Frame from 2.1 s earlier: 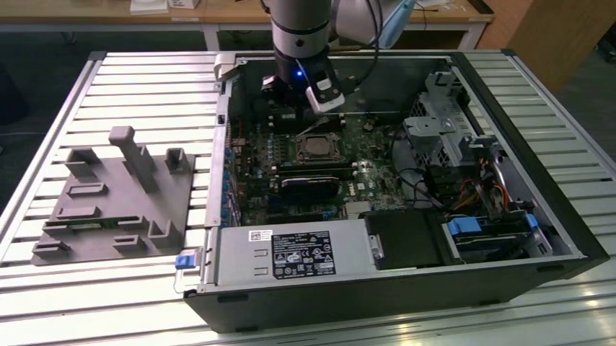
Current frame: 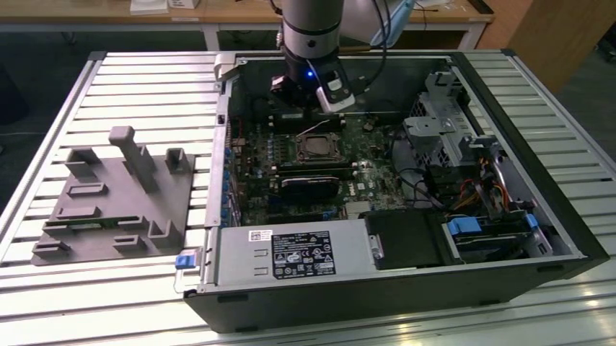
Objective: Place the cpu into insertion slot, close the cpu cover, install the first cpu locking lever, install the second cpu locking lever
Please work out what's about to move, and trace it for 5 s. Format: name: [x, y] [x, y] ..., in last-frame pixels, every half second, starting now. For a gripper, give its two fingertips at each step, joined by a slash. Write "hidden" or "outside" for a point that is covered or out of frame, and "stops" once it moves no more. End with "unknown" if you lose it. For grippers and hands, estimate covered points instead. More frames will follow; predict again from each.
gripper: [308, 122]/[308, 122] [308, 122]/[308, 122] [309, 123]/[308, 123] [310, 123]/[309, 123] [312, 124]/[312, 124] [315, 125]/[314, 125] [315, 127]/[315, 127] [315, 129]/[315, 129] stops

